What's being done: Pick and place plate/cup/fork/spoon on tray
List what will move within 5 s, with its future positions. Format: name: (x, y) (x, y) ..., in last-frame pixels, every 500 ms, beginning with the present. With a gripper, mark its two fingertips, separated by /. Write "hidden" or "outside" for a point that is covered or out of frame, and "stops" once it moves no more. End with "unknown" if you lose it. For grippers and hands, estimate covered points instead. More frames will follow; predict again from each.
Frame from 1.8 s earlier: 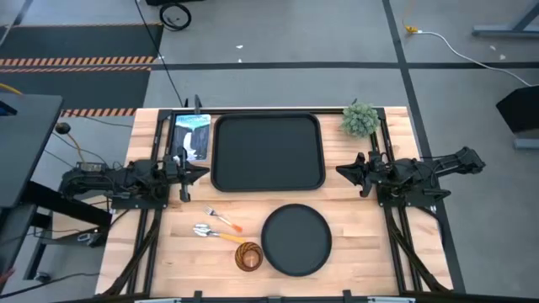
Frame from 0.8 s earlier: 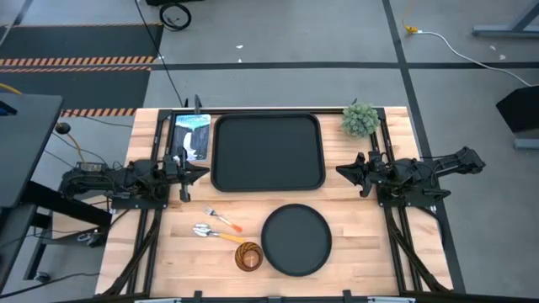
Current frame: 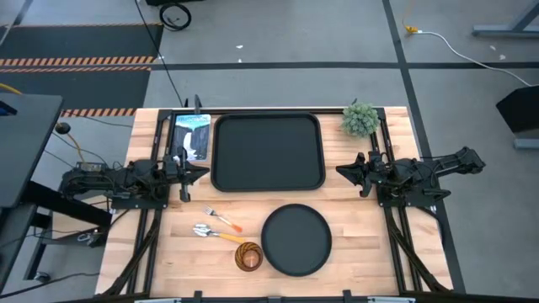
robot's left gripper: (209, 169)/(209, 170) (209, 169)/(209, 170) (207, 163)/(207, 163) (203, 158)/(203, 159) (205, 164)/(205, 164) (205, 165)/(205, 165) (205, 164)/(205, 164) (208, 165)/(208, 166) (208, 179)/(208, 180) stops
robot's right gripper: (336, 168)/(336, 167) (348, 141)/(349, 139) (334, 144)/(334, 142) (307, 145)/(308, 143) (283, 177)/(282, 175) (264, 206)/(264, 204) (256, 234)/(256, 227) (243, 249)/(243, 239) (245, 247)/(244, 237) (248, 251)/(248, 237) (253, 250)/(254, 240)

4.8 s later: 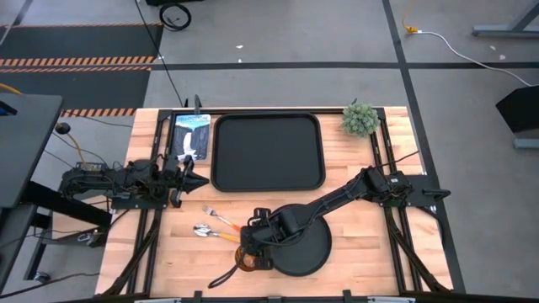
amber glass cup: (249, 257) (249, 257) (249, 257) (249, 257) (251, 240) (270, 187) (286, 145) (299, 119) (304, 118) (308, 118) (308, 118)
robot's right gripper: (252, 250)/(252, 239) (254, 249)/(255, 241) (254, 246)/(254, 244) (249, 247)/(249, 246) (249, 231)/(249, 230) (269, 171)/(269, 170) (284, 121)/(284, 120) (299, 107)/(300, 106) (307, 108)/(308, 107) (311, 107)/(311, 107) (312, 107)/(313, 105)

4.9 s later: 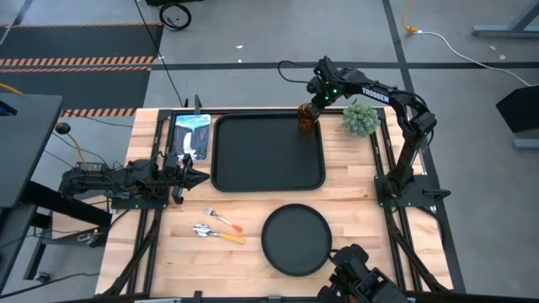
robot's right gripper: (312, 107)/(313, 106) (311, 108)/(314, 105) (307, 105)/(313, 99) (287, 132)/(290, 124) (288, 179)/(291, 171) (314, 212)/(317, 205) (320, 226)/(324, 219) (323, 223)/(328, 217) (321, 222)/(326, 218) stops

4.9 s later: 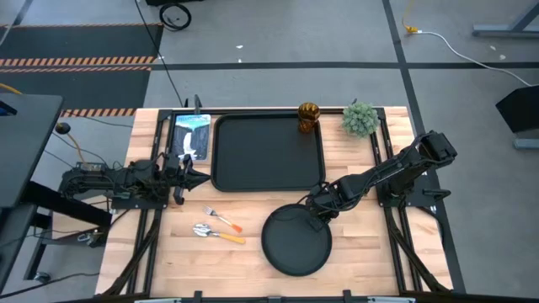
round black plate: (296, 240) (298, 243) (293, 233) (289, 214) (289, 184) (291, 160) (291, 154) (293, 155) (296, 157) (294, 159) (292, 160)
robot's right gripper: (320, 220)/(323, 218) (321, 219)/(321, 218) (316, 208)/(316, 208) (312, 192)/(312, 192) (314, 167)/(314, 167) (319, 151)/(319, 150) (321, 146)/(321, 146) (321, 146)/(321, 146) (325, 148)/(325, 148) (322, 154)/(323, 154) (324, 154)/(327, 153)

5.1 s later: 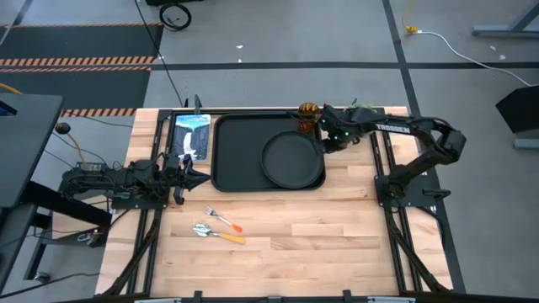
robot's left gripper: (209, 177)/(209, 178) (209, 184)/(209, 184) (202, 203)/(202, 203) (207, 200)/(207, 200) (208, 204)/(208, 204) (213, 203)/(213, 203) (221, 214)/(221, 214) (212, 231)/(217, 231) (216, 225)/(225, 223) (219, 221)/(226, 220) (219, 221)/(226, 220)
robot's right gripper: (325, 153)/(328, 152) (299, 156)/(302, 153) (267, 191)/(268, 186) (254, 196)/(255, 191) (275, 153)/(277, 149) (269, 157)/(270, 153) (266, 168)/(267, 163) (267, 188)/(266, 183) (266, 192)/(266, 187) (267, 197)/(266, 192) (268, 202)/(266, 197)

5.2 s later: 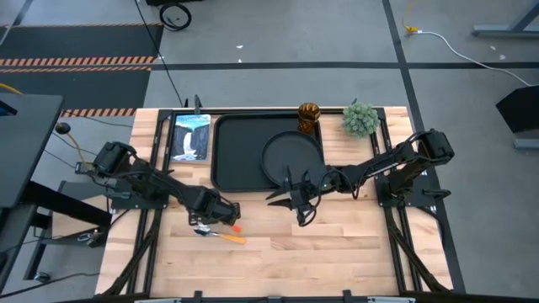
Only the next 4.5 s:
fork with orange handle: (222, 220) (221, 224) (219, 227) (219, 227) (219, 227) (219, 227) (219, 228) (220, 228) (221, 228) (232, 214)
spoon with yellow handle: (219, 234) (218, 237) (216, 241) (216, 242) (216, 242) (216, 242) (216, 242) (216, 243) (201, 248) (201, 248)
robot's left gripper: (219, 221)/(225, 219) (216, 223)/(222, 224) (215, 223)/(221, 227) (215, 224)/(222, 223) (219, 220)/(226, 220) (214, 215)/(221, 215) (217, 221)/(224, 220) (219, 222)/(221, 222) (223, 221)/(223, 221) (235, 205)/(235, 205)

